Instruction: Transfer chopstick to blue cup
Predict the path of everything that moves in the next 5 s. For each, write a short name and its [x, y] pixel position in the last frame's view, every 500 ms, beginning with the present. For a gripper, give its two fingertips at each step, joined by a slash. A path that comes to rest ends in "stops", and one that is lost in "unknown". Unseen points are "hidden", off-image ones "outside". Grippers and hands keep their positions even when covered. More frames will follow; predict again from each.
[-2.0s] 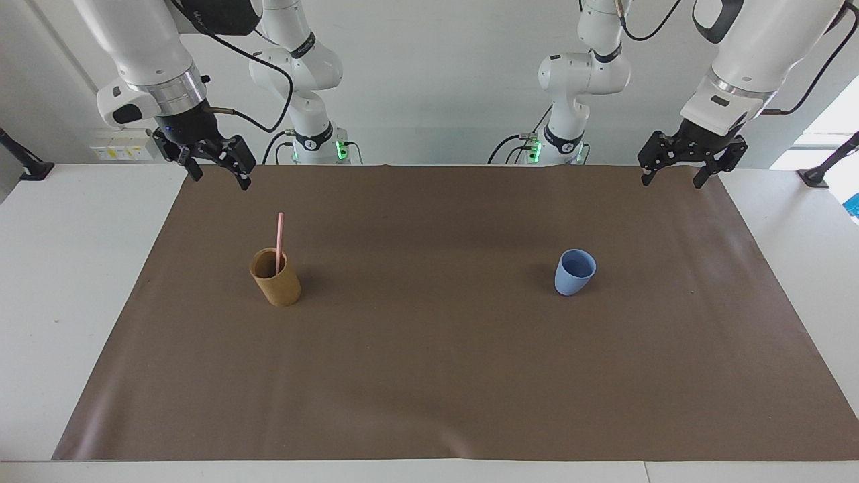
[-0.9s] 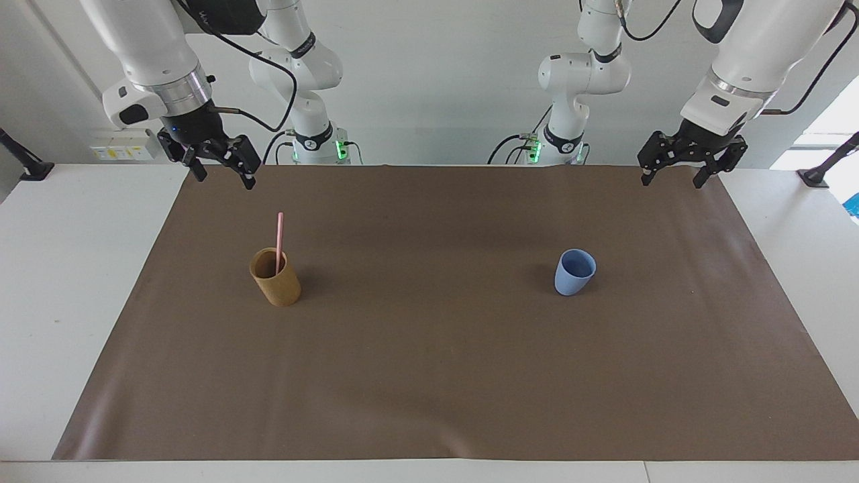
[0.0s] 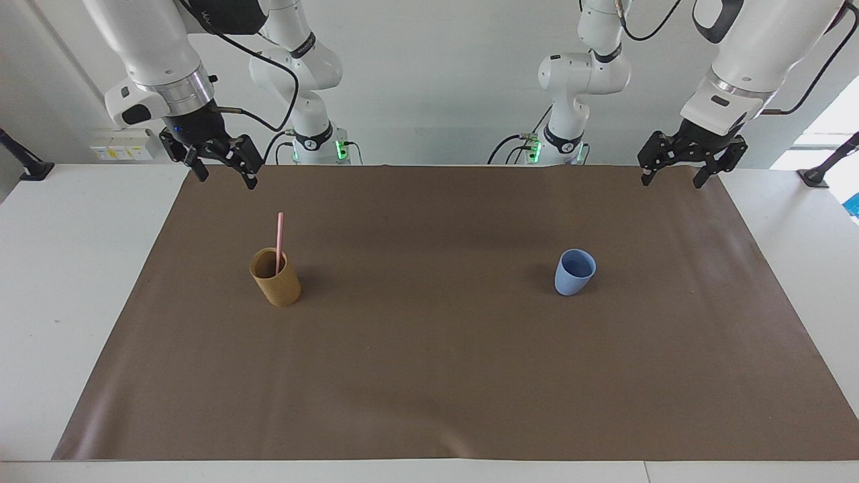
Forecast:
robot's left gripper: [649, 182]/[698, 183] [649, 182]/[698, 183] [649, 182]/[698, 183] [649, 182]/[698, 183] [649, 182]/[698, 183] [648, 181]/[696, 183] [633, 192]/[678, 193] [617, 214]/[658, 215] [606, 258]/[644, 256] [586, 274]/[623, 270] [587, 274]/[613, 272]
robot's right gripper: [206, 178]/[252, 185] [206, 178]/[252, 185] [207, 178]/[252, 185] [209, 182]/[255, 189] [214, 189]/[260, 196] [219, 194]/[264, 201] [234, 210]/[277, 216] [249, 222]/[291, 223] [257, 225]/[290, 224] stops

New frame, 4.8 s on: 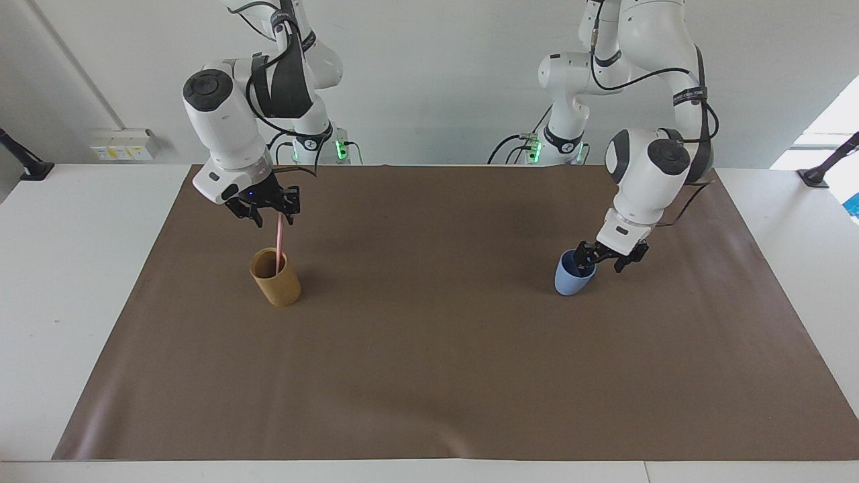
pink chopstick: [278, 255] [278, 255] [281, 256] [282, 257] [275, 252] [266, 238] [265, 235] [265, 223] [276, 216] [318, 215] [378, 218]
blue cup: [574, 272] [574, 272] [546, 276] [510, 278] [464, 274] [450, 274] [452, 275] [454, 285] stops
robot's left gripper: [584, 274]/[618, 271] [589, 273]/[594, 273] [586, 277]/[588, 277] [522, 276]/[524, 276] [480, 272]/[482, 272] [466, 274]/[467, 274] [467, 275]/[468, 275] [468, 284]/[470, 284] [452, 286]/[483, 286] [508, 264]/[549, 260] [594, 237]/[638, 235]
robot's right gripper: [262, 224]/[291, 222] [265, 224]/[289, 222] [274, 224]/[279, 224] [273, 224]/[277, 223] [266, 215]/[270, 214] [254, 195]/[259, 194] [254, 191]/[259, 190] [252, 178]/[256, 177] [265, 170]/[269, 170] [307, 167]/[311, 168] [378, 173]/[381, 174]

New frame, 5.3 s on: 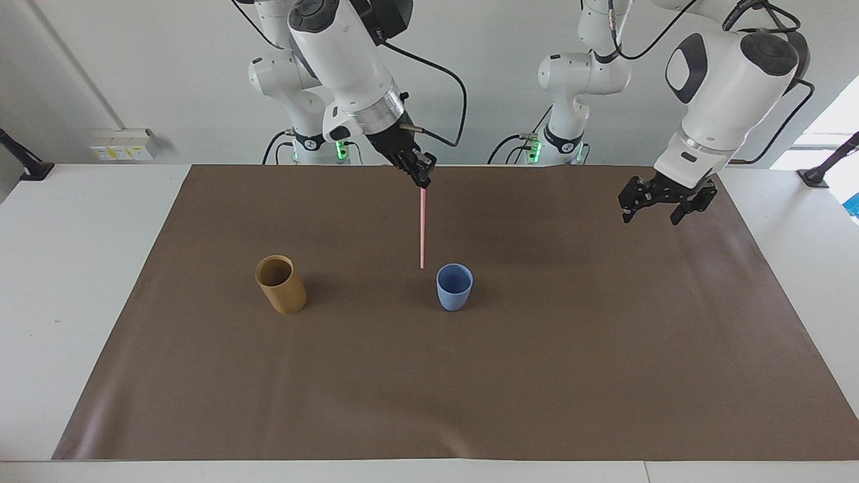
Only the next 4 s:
pink chopstick: [423, 225] [455, 239] [457, 251] [457, 259] stops
robot's left gripper: [629, 220]/[674, 221] [651, 193]/[697, 195] [658, 164]/[706, 167] stops
robot's right gripper: [422, 183]/[425, 184] [463, 201]/[466, 203] [461, 218]/[463, 220] [450, 215]/[467, 228] [415, 212]/[448, 228] [326, 203]/[367, 213] [278, 178]/[324, 183] [238, 169]/[285, 174] [226, 173]/[273, 179]

